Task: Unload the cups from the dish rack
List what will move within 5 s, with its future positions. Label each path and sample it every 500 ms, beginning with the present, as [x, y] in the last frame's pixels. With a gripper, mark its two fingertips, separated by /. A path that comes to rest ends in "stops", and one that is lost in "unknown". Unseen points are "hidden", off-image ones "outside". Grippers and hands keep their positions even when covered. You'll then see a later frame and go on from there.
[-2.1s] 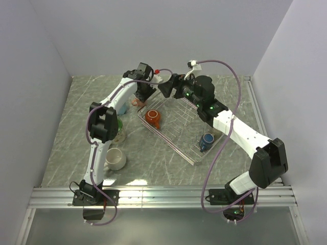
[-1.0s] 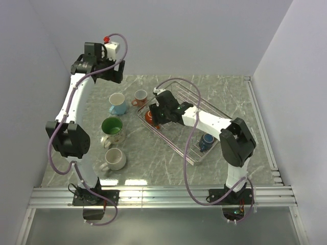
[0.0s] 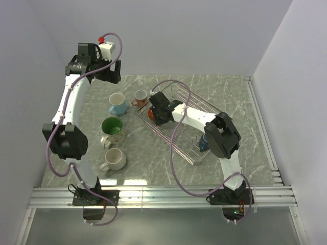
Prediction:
orange mug with dark interior: [155, 115] [160, 100] [166, 76] [160, 72] [155, 70] [144, 65] [117, 73] [91, 95] [93, 107] [95, 109] [95, 109]
robot's left gripper: [104, 74]/[120, 79] [109, 75]/[123, 80] [131, 72]/[139, 76] [149, 70]/[153, 77] [154, 71]/[156, 73] [151, 67]/[152, 67] [126, 74]/[127, 75] [94, 97]/[94, 98] [100, 110]/[100, 110] [99, 107]/[103, 108] [90, 98]/[105, 102]
robot's right gripper: [158, 123]/[160, 123] [165, 115]/[167, 115] [164, 86]/[166, 86] [158, 83]/[159, 83] [152, 83]/[153, 83] [147, 86]/[153, 87] [151, 96]/[159, 96] [153, 96]/[162, 96] [155, 96]/[165, 95] [157, 96]/[167, 96] [186, 107]/[201, 108]

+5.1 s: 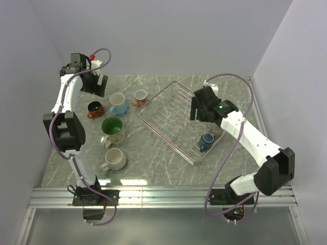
dark blue mug: [206, 141] [206, 141] [206, 141] [207, 140] [209, 134] [213, 106] [199, 70] [176, 53] [170, 49] [167, 49] [165, 57]
robot's left gripper: [88, 92]/[104, 96] [96, 90]/[111, 95] [97, 90]/[112, 95] [96, 89]/[112, 94] [98, 88]/[113, 93] [106, 80]/[120, 84] [130, 62]/[137, 62] [153, 58]/[154, 59] [157, 61]/[158, 61] [161, 60]/[161, 60] [157, 67]/[158, 67]
robot's right gripper: [194, 117]/[210, 118] [200, 137]/[216, 138] [200, 139]/[214, 140] [200, 138]/[213, 139] [204, 132]/[217, 133] [210, 113]/[224, 115] [207, 60]/[219, 63] [175, 57]/[185, 55] [170, 52]/[180, 50] [167, 52]/[176, 49] [163, 62]/[172, 59]

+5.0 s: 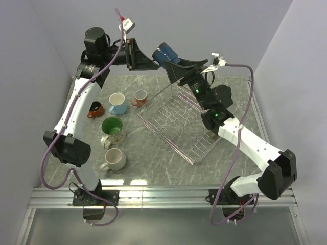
dark blue mug: [165, 56] [159, 70] [154, 77] [115, 91] [83, 108] [89, 126] [94, 126] stops
robot's left gripper: [158, 66]/[158, 66] [152, 79]/[153, 79] [148, 78]/[149, 78] [121, 77]/[123, 77] [80, 109]/[83, 110] [87, 127]/[90, 128] [90, 128]/[92, 129] [88, 130]/[90, 132] [80, 130]/[94, 138] [61, 108]/[79, 113] [90, 97]/[105, 104]
robot's right gripper: [163, 61]/[172, 58] [157, 75]/[166, 72] [154, 82]/[166, 80] [155, 85]/[167, 82] [161, 90]/[173, 86] [176, 101]/[188, 96] [188, 106]/[200, 101] [189, 106]/[202, 101] [189, 106]/[204, 105] [209, 122]/[226, 125] [210, 120]/[221, 122]

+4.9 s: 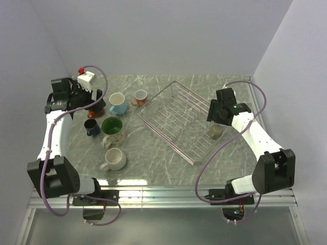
small olive-grey cup: [216, 132] [216, 132] [216, 132] [216, 132] [216, 132] hidden [194, 88] [152, 85] [139, 86] [138, 87] [135, 85]
robot's left gripper: [89, 97]/[105, 104] [92, 93]/[107, 100] [94, 96]/[109, 102] [96, 96]/[110, 102] [96, 95]/[110, 102] [97, 93]/[111, 100] [110, 84]/[118, 93] [133, 89]/[135, 100] [137, 88]/[138, 95] [135, 85]/[136, 95] [136, 91]/[136, 92]
robot's right gripper: [210, 120]/[222, 122] [210, 127]/[220, 133] [210, 128]/[217, 133] [210, 133]/[215, 136] [212, 133]/[214, 135] [215, 122]/[217, 123] [189, 98]/[191, 98] [148, 96]/[150, 95] [137, 97]/[138, 96] [140, 97]/[141, 96] [133, 96]/[134, 95]

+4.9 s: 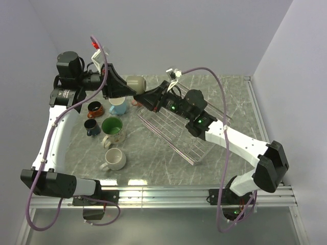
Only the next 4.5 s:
small olive-grey cup: [136, 85] [129, 85] hidden [87, 144] [91, 146] stops
robot's left gripper: [136, 91]/[136, 92] [132, 90]/[133, 90] [104, 117]/[104, 118] [92, 149]/[92, 149] [95, 150]/[95, 151] [93, 148]/[99, 151] [78, 128]/[90, 131] [49, 140]/[62, 136] [50, 144]/[63, 140] [51, 143]/[64, 139]
robot's right gripper: [134, 97]/[135, 95] [131, 105]/[142, 98] [138, 118]/[151, 112] [145, 120]/[158, 113] [150, 120]/[164, 112] [151, 119]/[165, 111] [167, 108]/[183, 105] [209, 108]/[225, 114] [208, 111]/[224, 117] [207, 111]/[222, 116]

